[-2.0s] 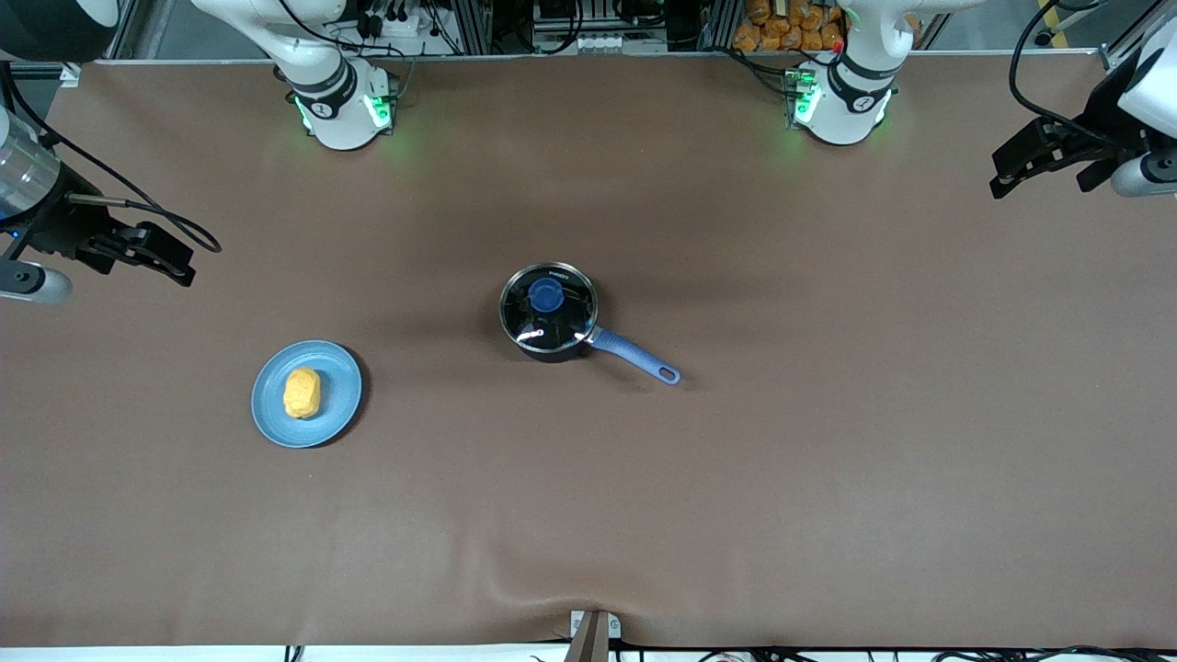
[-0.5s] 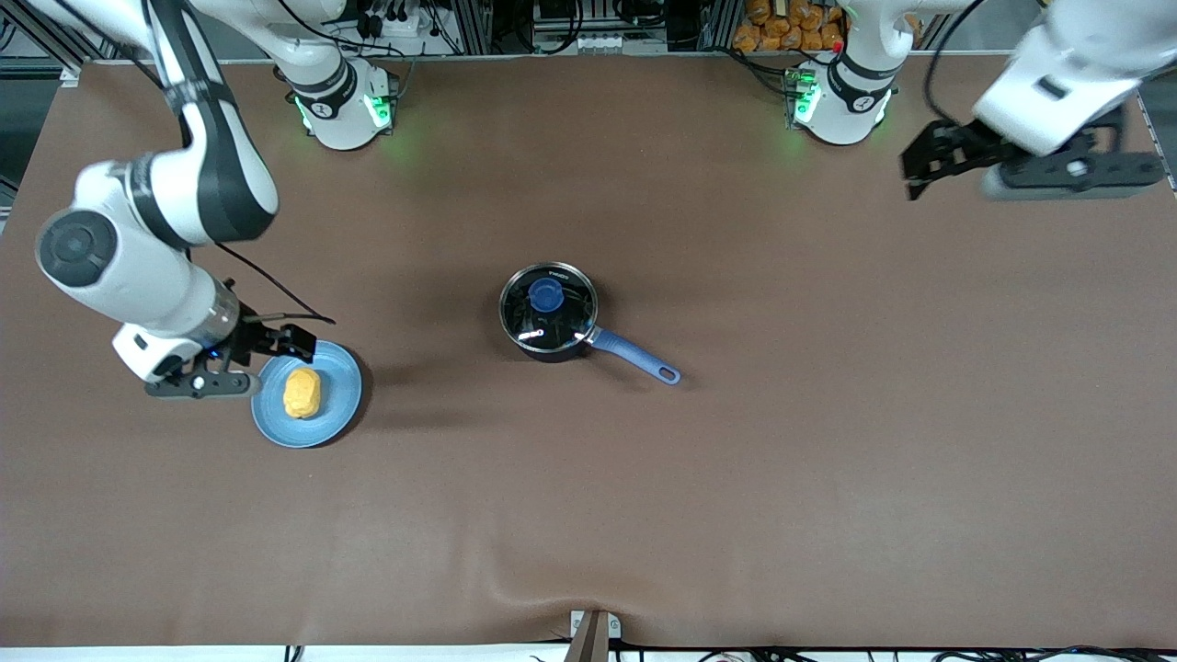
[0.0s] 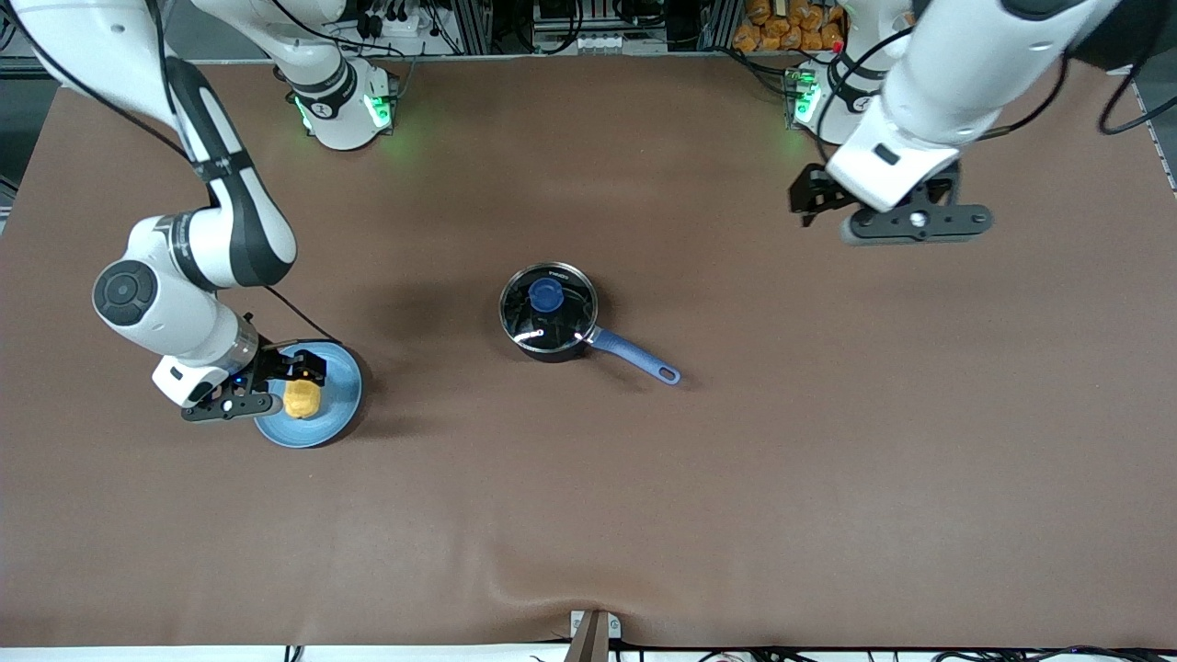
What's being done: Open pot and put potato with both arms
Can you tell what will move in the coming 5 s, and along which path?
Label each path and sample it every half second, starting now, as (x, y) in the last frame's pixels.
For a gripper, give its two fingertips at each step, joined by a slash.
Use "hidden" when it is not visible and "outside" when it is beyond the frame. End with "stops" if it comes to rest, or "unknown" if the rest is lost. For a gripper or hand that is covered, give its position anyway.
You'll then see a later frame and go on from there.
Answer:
yellow potato: (302, 392) (302, 392) (302, 392) (302, 392) (284, 385) (306, 372) (349, 362) (387, 353) (416, 344) (439, 335) (474, 317)
glass lid with blue knob: (548, 307) (548, 307) (548, 307) (548, 307) (548, 307) (548, 307) (548, 307) (548, 307) (548, 304) (548, 293) (586, 275)
robot's left gripper: (805, 220)/(880, 218) (686, 252)/(754, 243) (582, 295)/(641, 280) (534, 312)/(588, 299) (523, 321)/(577, 309) (516, 309)/(568, 296) (522, 307)/(571, 295) (519, 304)/(567, 291) (526, 300)/(557, 291) (523, 287)/(556, 278) (559, 260)/(596, 250)
robot's right gripper: (266, 388)/(318, 381) (270, 398)/(317, 393) (279, 401)/(325, 396) (286, 402)/(315, 398) (270, 395)/(300, 392) (291, 378)/(321, 378) (337, 369)/(366, 372) (374, 359)/(403, 365) (402, 349)/(432, 356) (424, 340)/(454, 348) (462, 322)/(492, 331)

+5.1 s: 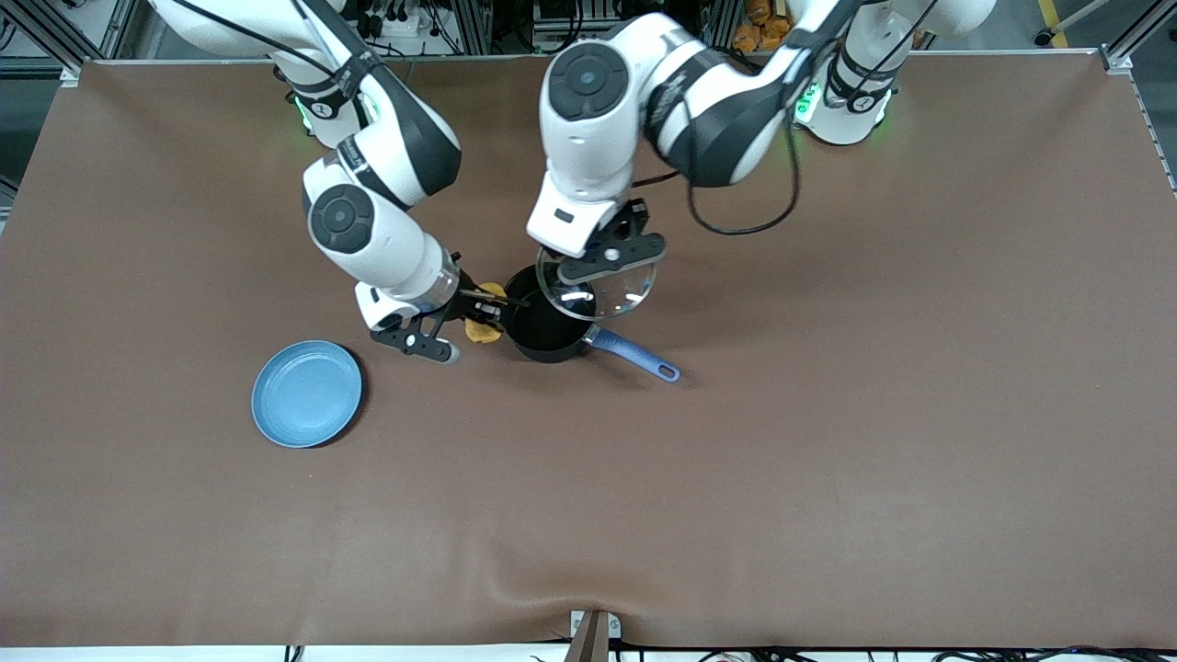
yellow potato: (484, 313) (520, 303) hidden hidden hidden hidden hidden (554, 320) stops
glass lid with blue knob: (598, 270) (675, 273) (721, 264) (775, 269) (802, 278) (830, 281) (837, 313) (838, 328) (839, 338) (841, 346) (842, 354)
robot's left gripper: (574, 258)/(611, 247) (655, 261)/(695, 251) (699, 253)/(739, 242) (758, 261)/(799, 251) (788, 269)/(829, 260) (819, 274)/(860, 267) (826, 307)/(863, 303) (825, 319)/(860, 316) (840, 336)/(872, 334) (840, 347)/(871, 347) (834, 356)/(878, 356)
robot's right gripper: (471, 318)/(501, 326) (503, 303)/(535, 308) (525, 307)/(555, 310) (534, 316)/(563, 318) (539, 322)/(568, 325) (532, 325)/(572, 329) (515, 330)/(560, 337) (482, 327)/(533, 335) (359, 355)/(417, 364) (255, 355)/(314, 363) (203, 325)/(262, 338)

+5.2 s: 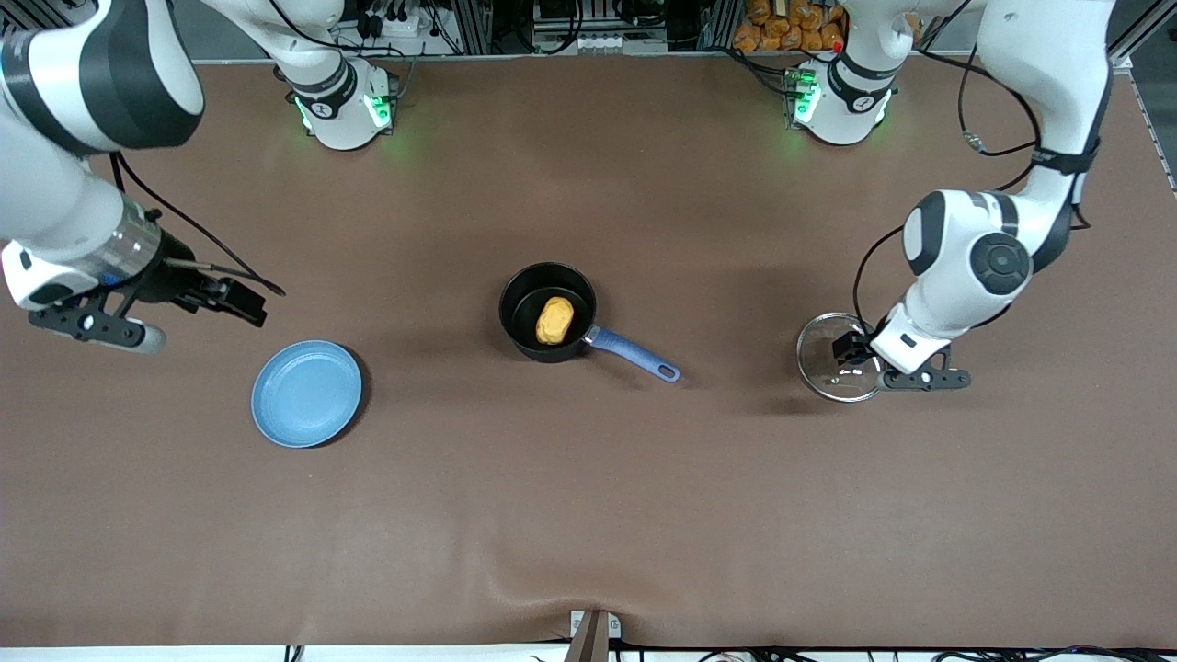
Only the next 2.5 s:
robot's left gripper: (843, 362)/(893, 362) (885, 330)/(947, 330) (974, 283)/(1050, 282) (989, 209)/(1070, 207) (956, 198)/(1035, 197) (984, 202)/(1062, 198)
robot's right gripper: (200, 307)/(260, 320) (173, 297)/(234, 311) (131, 300)/(192, 316) (117, 300)/(179, 314) stops

